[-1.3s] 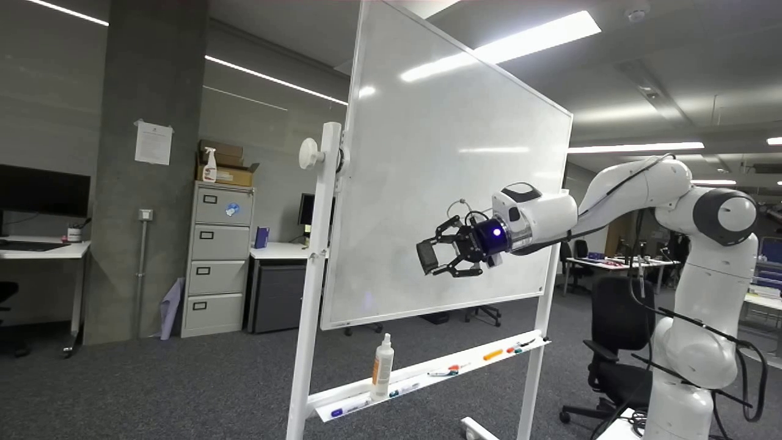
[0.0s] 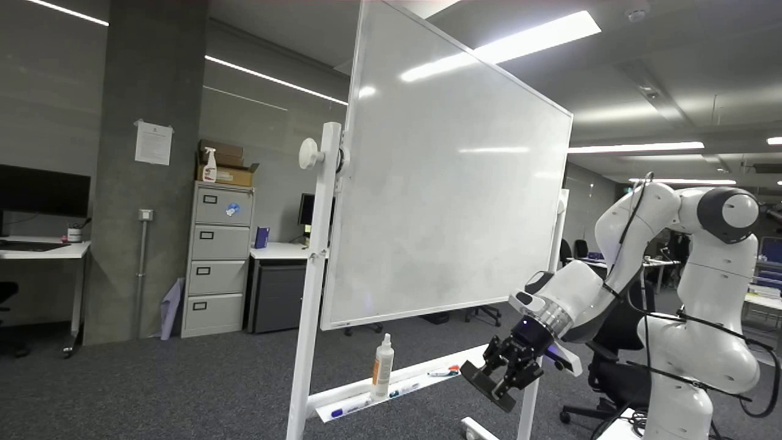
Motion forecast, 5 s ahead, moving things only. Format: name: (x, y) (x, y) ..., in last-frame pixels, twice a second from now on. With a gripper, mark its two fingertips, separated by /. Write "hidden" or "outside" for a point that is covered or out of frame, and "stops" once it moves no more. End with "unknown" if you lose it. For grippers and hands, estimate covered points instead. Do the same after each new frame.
black whiteboard eraser: (487, 386) (493, 380) (497, 374) (494, 371) (497, 363) (500, 354) (502, 347) (506, 348) (517, 345) (524, 346) (527, 348)
gripper: (477, 382)/(492, 397) (495, 378)/(502, 386) (494, 374)/(500, 381) (489, 369)/(491, 376) (488, 355)/(483, 360) (497, 350)/(489, 353) (504, 346)/(495, 348) (507, 347)/(497, 349) (519, 346)/(509, 344) (527, 348)/(516, 346) (531, 351)/(520, 349)

